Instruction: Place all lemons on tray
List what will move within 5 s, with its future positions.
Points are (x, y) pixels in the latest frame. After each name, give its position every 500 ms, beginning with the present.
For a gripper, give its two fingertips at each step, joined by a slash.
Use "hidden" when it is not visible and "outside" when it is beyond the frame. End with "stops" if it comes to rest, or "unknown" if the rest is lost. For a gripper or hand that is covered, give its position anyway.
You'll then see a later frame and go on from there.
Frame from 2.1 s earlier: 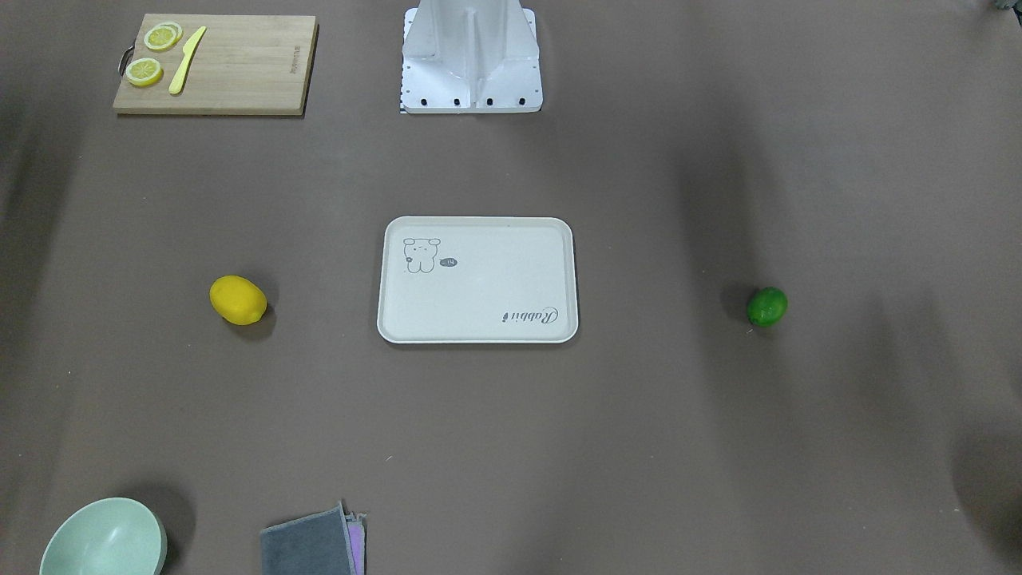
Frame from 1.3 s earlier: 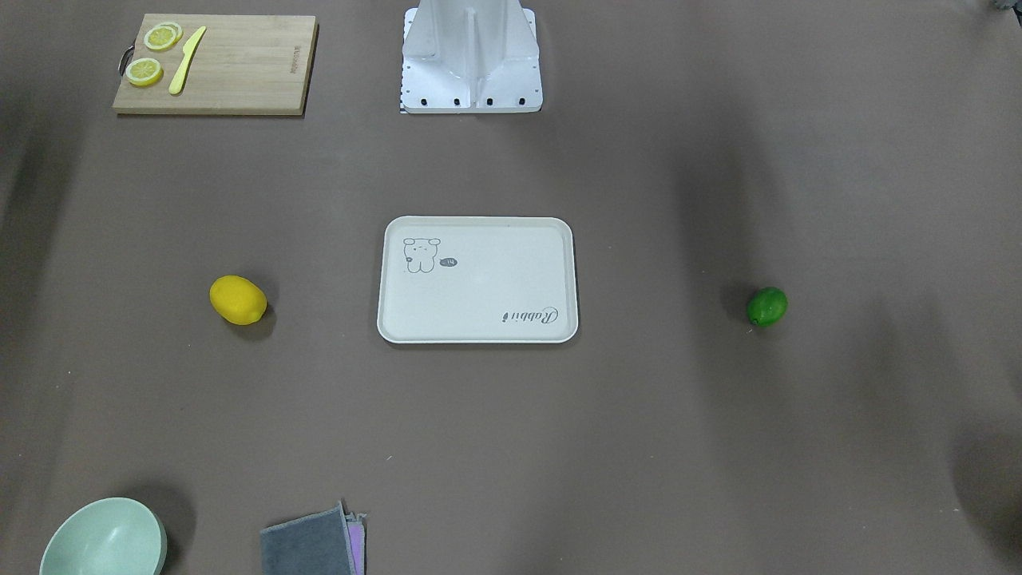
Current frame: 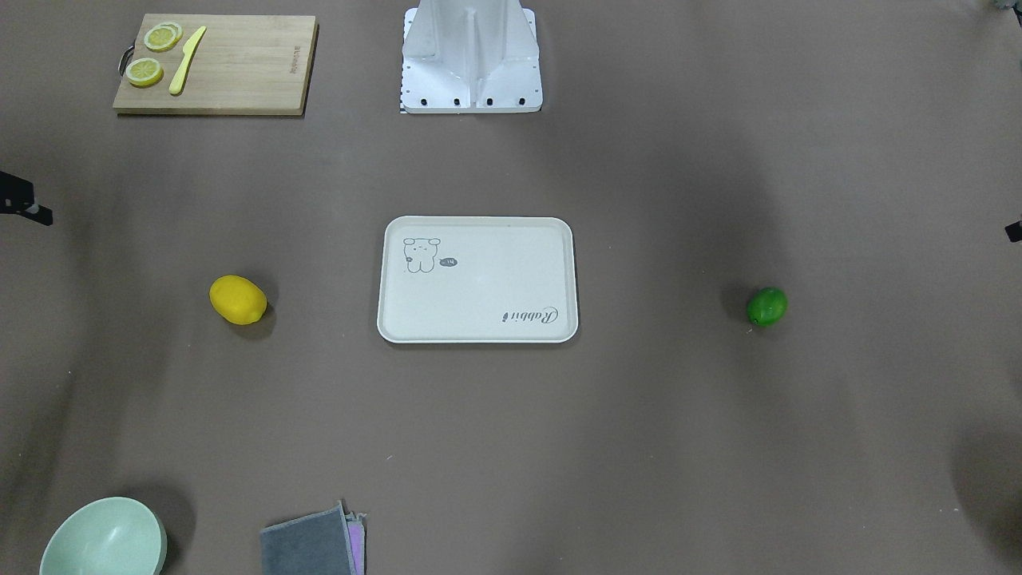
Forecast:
yellow lemon: (238, 299) (238, 299) (238, 299) (238, 299) (238, 299) (238, 299) (239, 302) (257, 305) (334, 289) (399, 277) (411, 284)
green lime: (766, 307) (766, 307) (766, 307) (766, 307) (766, 307) (766, 307) (766, 307) (764, 307) (805, 293) (836, 280) (819, 274)
robot's left gripper: outside/(986, 246) (936, 261)/(882, 276) (856, 296)/(805, 312) (821, 318)/(771, 331) (804, 316)/(756, 326) (798, 310)/(752, 319) (783, 307)/(745, 317) (775, 304)/(742, 312) (800, 292)/(766, 301) (868, 279)/(829, 287) (873, 268)/(832, 277)
robot's right gripper: (83, 226)/(22, 254) (189, 238)/(128, 273) (244, 252)/(189, 289) (248, 272)/(196, 310) (253, 283)/(203, 321) (259, 285)/(212, 323) (259, 292)/(227, 320) (296, 295)/(263, 324) (365, 284)/(328, 308) (422, 265)/(388, 288) (434, 266)/(397, 293)

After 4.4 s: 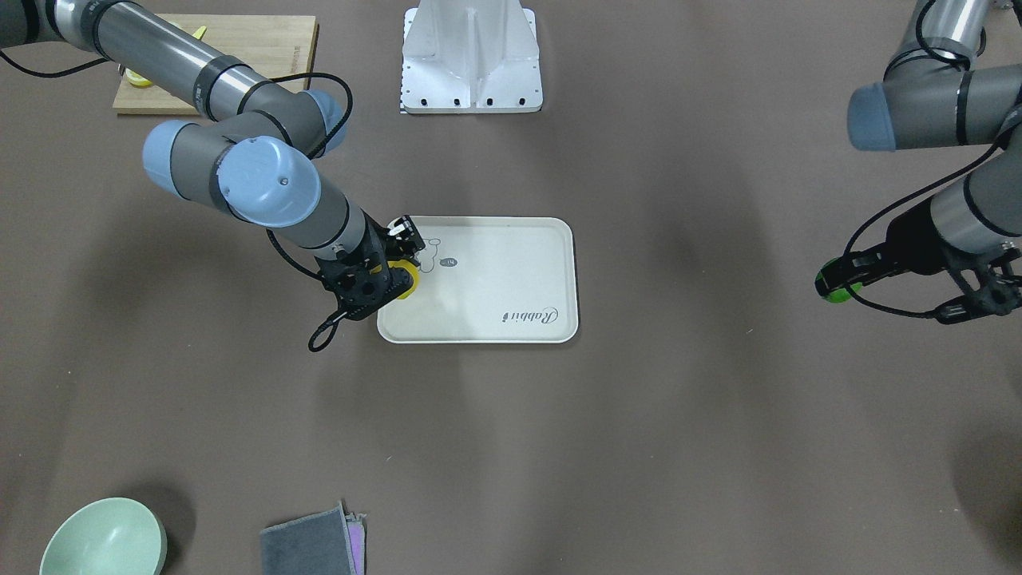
yellow lemon: (396, 275) (408, 282) (420, 290) stops
green lime: (840, 281) (823, 275) (806, 270) (735, 280) (647, 295) (598, 290) (550, 285) (524, 282) (520, 280) stops
robot's left gripper: (854, 282)/(816, 289) (875, 270)/(835, 279) (846, 265)/(803, 275) (741, 275)/(698, 287) (645, 295)/(602, 306) (580, 295)/(538, 306) (550, 280)/(510, 290) (537, 276)/(499, 285) (534, 276)/(496, 286) (542, 272)/(489, 285) (606, 278)/(550, 291)
robot's right gripper: (414, 265)/(379, 287) (432, 267)/(399, 291) (416, 280)/(365, 314) (334, 304)/(279, 340) (244, 262)/(192, 300) (153, 241)/(96, 276) (54, 261)/outside outside outside outside outside

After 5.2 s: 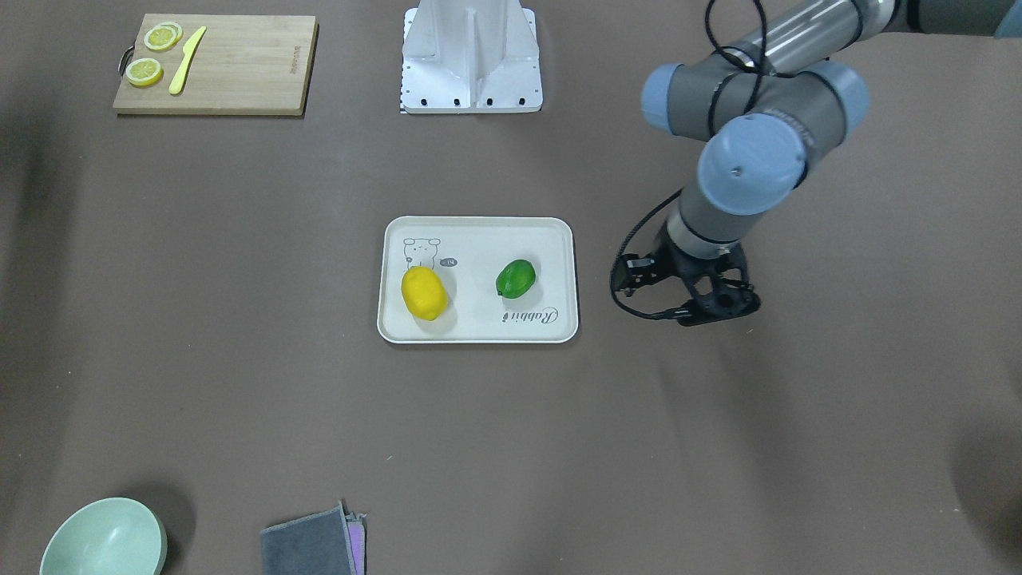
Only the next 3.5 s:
robot's left gripper: (683, 280)/(624, 290) (832, 284)/(772, 292) (991, 260)/(931, 266) outside/(1007, 216) outside outside outside outside

